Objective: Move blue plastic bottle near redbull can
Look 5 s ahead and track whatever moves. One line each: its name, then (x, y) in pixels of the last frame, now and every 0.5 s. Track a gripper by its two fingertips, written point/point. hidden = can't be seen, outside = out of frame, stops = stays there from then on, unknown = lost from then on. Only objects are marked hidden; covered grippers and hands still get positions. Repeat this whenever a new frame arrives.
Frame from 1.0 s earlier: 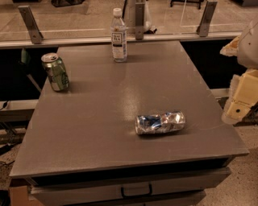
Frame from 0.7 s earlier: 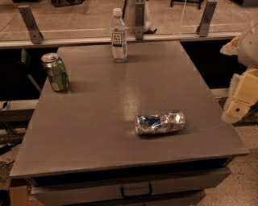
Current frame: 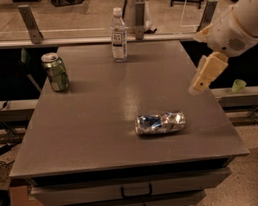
clear plastic bottle with white cap: (119, 36) (119, 36) (119, 36) (119, 36) (119, 36) (119, 36) (119, 36) (118, 37) (116, 37) (119, 32) (126, 34)
robot gripper: (193, 91)/(195, 37) (178, 78)/(187, 27) (166, 71)/(178, 25) (156, 67)/(168, 27) (145, 63)/(159, 29) (127, 51)/(140, 23) (115, 44)/(128, 21) (108, 41)/(120, 22) (105, 39)/(111, 30) (109, 34)/(115, 26) (117, 36)/(123, 28)

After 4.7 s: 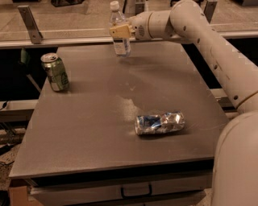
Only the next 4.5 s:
clear plastic bottle with white cap: (120, 31) (129, 36) (138, 47) (148, 60) (155, 72) (158, 75) (162, 79) stops
robot gripper: (111, 32)/(117, 24) (120, 38)/(126, 29) (130, 50)/(136, 38) (140, 64)/(145, 48) (146, 76)/(152, 59) (151, 82)/(156, 63) (155, 88)/(160, 67) (164, 103)/(167, 61) (181, 99)/(187, 56) (207, 86)/(226, 42)

